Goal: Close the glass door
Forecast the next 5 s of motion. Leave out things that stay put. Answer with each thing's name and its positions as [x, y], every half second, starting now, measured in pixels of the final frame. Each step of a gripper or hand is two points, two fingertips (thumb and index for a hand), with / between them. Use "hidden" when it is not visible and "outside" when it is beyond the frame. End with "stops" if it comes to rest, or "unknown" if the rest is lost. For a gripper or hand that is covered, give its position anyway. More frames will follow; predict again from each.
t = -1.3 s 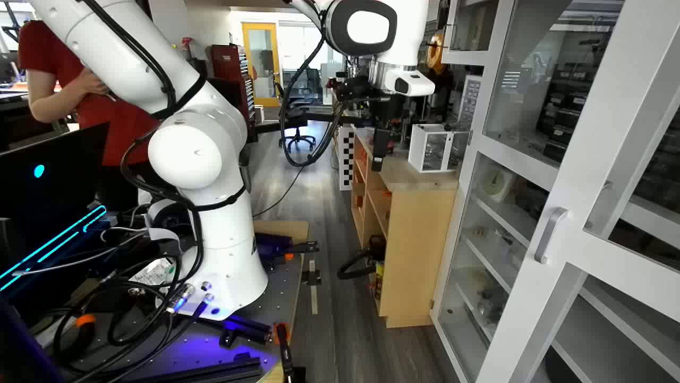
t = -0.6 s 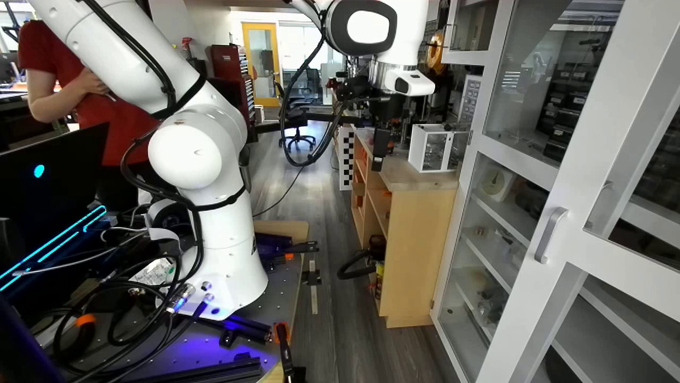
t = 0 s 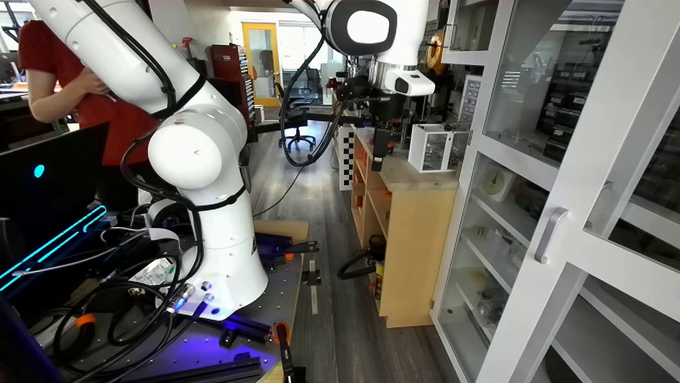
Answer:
human hand: [102, 69]/[112, 79] [102, 69]/[112, 79] [102, 69]/[112, 79] [107, 72]/[117, 81] [113, 77]/[124, 86] [115, 83]/[125, 90] [119, 86]/[129, 93] [101, 59]/[114, 65] [105, 64]/[118, 68] [111, 71]/[125, 74] [119, 79]/[135, 81]
gripper: [377, 170]/[379, 155] [377, 170]/[379, 155] [377, 170]/[379, 155] [377, 170]/[379, 155] [386, 172]/[387, 157] [418, 181]/[409, 167] [460, 190]/[439, 176] [476, 194]/[452, 181] [480, 193]/[456, 181] [502, 200]/[472, 188] [529, 212]/[492, 199]

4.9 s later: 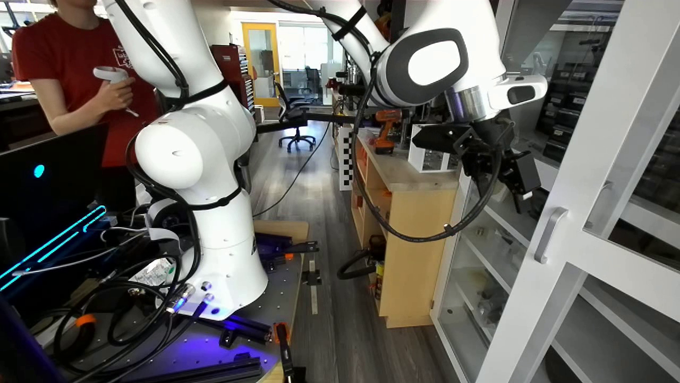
white-framed glass cabinet door: [608, 226] [608, 226] [608, 226] [606, 226] [606, 227] [607, 227] [613, 231] [620, 242] [628, 253] [631, 259] [631, 259]
human hand: [118, 78]/[134, 80] [126, 84]/[140, 85] [129, 86]/[141, 89] [120, 80]/[133, 83] [123, 74]/[136, 78] [146, 73]/[159, 77] [169, 73]/[181, 77] [184, 69]/[196, 73] [199, 64]/[211, 70] [201, 61]/[212, 66] [186, 59]/[202, 67]
gripper: [524, 210]/[489, 197] [551, 225]/[508, 212] [568, 235]/[523, 222] [564, 236]/[541, 230] [559, 236]/[548, 233] [561, 235]/[550, 232] [577, 228]/[566, 225] [607, 220]/[596, 218] [636, 217]/[624, 215] [641, 214]/[609, 210] [640, 199]/[588, 196]

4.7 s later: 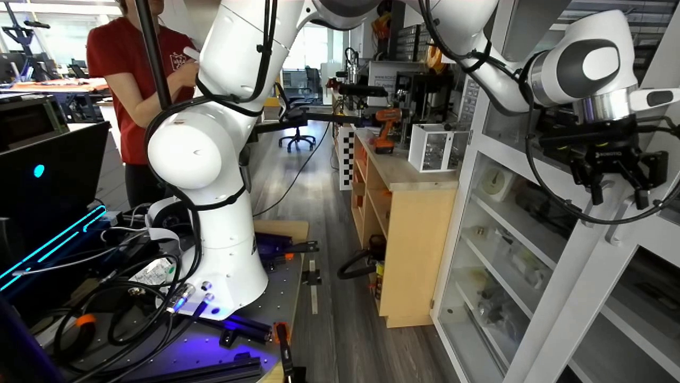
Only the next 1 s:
human hand: [198, 61]/[208, 66] [180, 59]/[198, 67] [146, 56]/[162, 64]
gripper: [642, 207]/[602, 204] [639, 199]/[586, 196] [627, 195]/[576, 193]

